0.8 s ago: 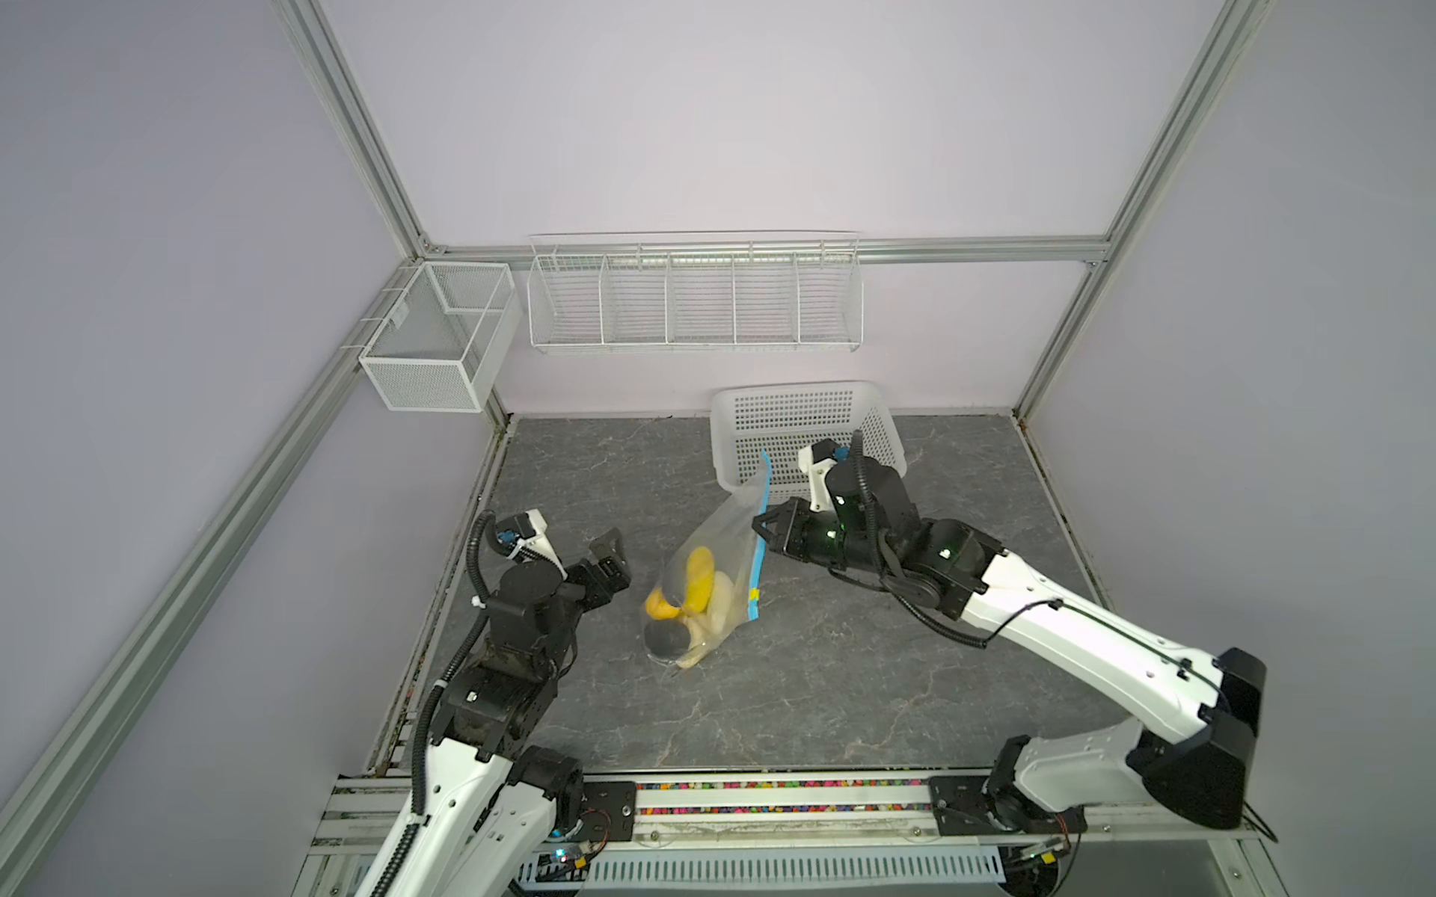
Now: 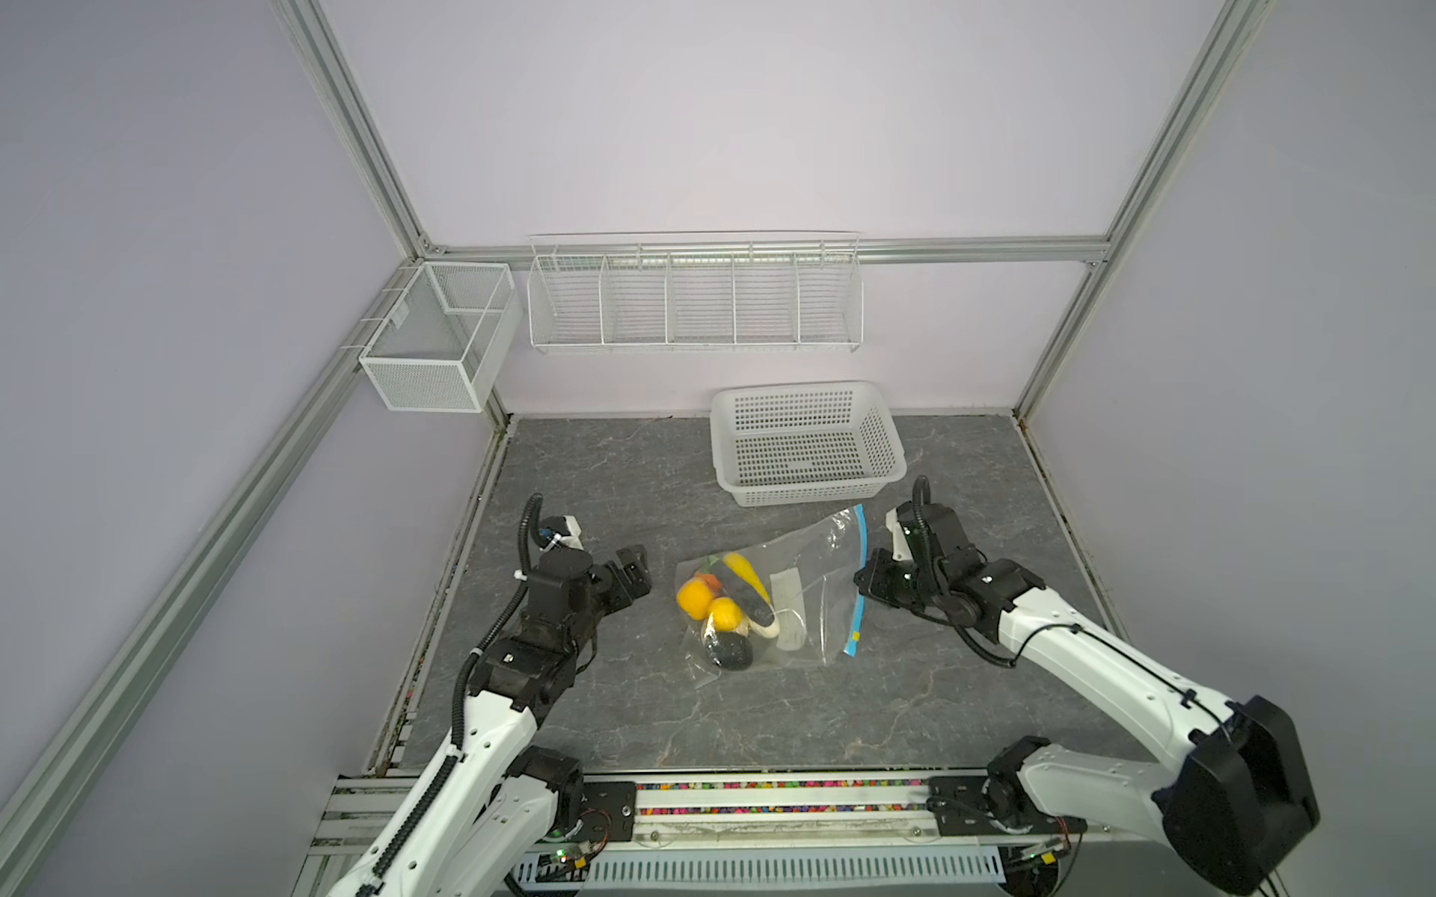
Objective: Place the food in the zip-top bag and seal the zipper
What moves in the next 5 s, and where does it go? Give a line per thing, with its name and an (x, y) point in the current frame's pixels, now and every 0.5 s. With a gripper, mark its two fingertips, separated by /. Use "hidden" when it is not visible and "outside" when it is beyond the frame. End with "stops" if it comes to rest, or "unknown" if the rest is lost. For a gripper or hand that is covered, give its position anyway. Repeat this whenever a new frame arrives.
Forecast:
clear zip-top bag with blue zipper: (776, 592) (800, 605) stops
robot's left gripper: (588, 575)/(641, 551) (630, 588)/(671, 569) (677, 570)/(705, 560) (720, 573)/(729, 571) (742, 578)/(755, 577) (758, 574)/(770, 573) (763, 564)/(774, 563) (734, 532)/(752, 530) (689, 550)/(721, 542) (681, 553)/(716, 546) (589, 540)/(648, 527)
robot's right gripper: (856, 578)/(858, 579) (878, 592)/(881, 593) (875, 593)/(876, 594) (866, 585)/(868, 585) (866, 583)/(867, 584) (862, 574)/(875, 580) (856, 553)/(877, 558) (800, 568)/(817, 550) (755, 577)/(767, 555) (737, 579)/(749, 557) (813, 512)/(836, 491)

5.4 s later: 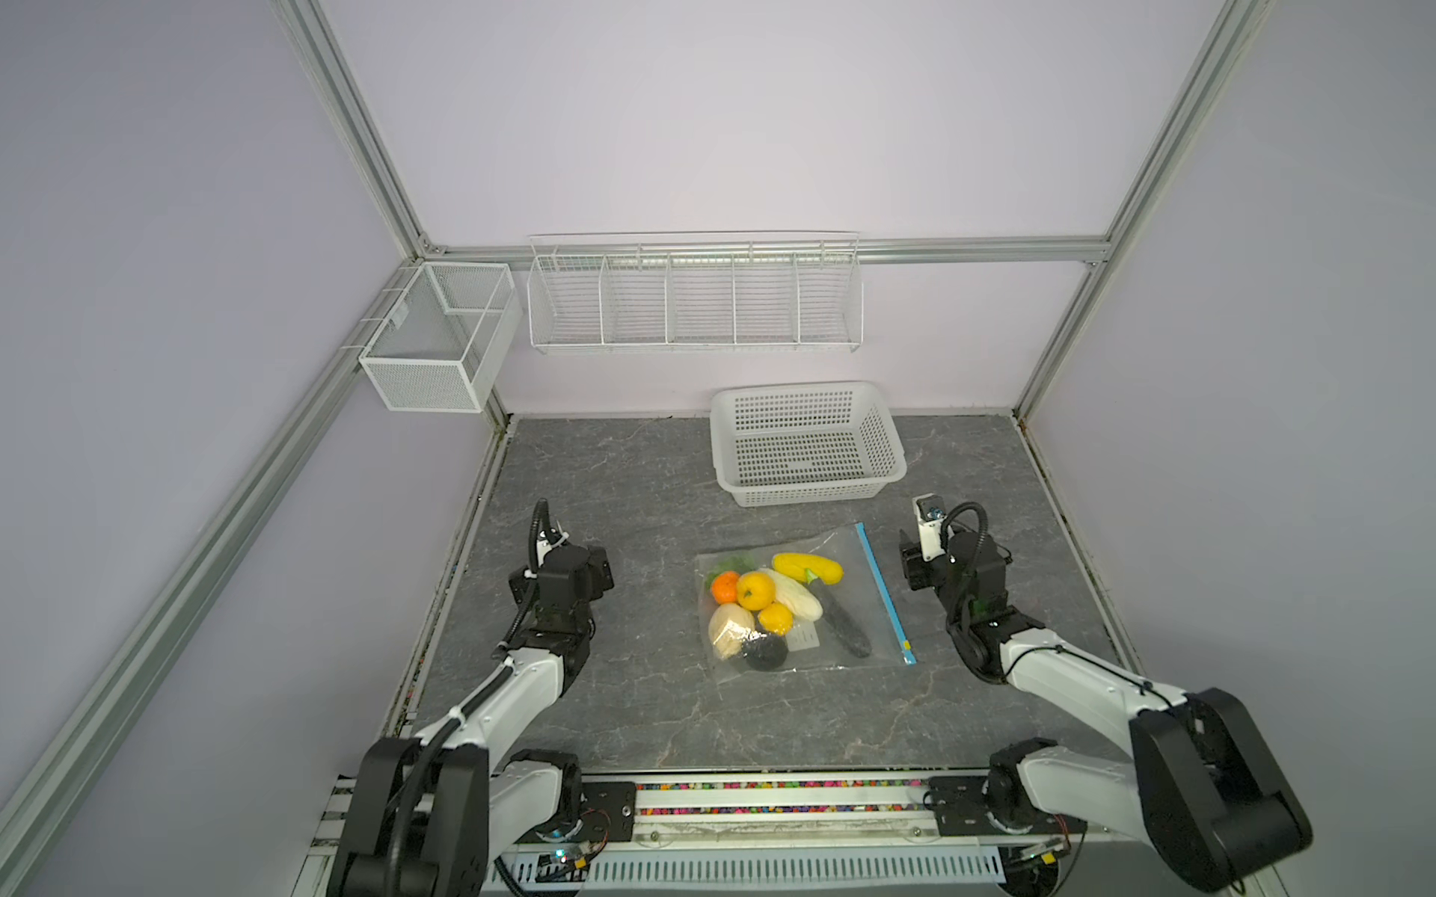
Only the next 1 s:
robot's right gripper: (902, 533)/(935, 525) (944, 534)/(982, 534) (935, 532)/(983, 532)

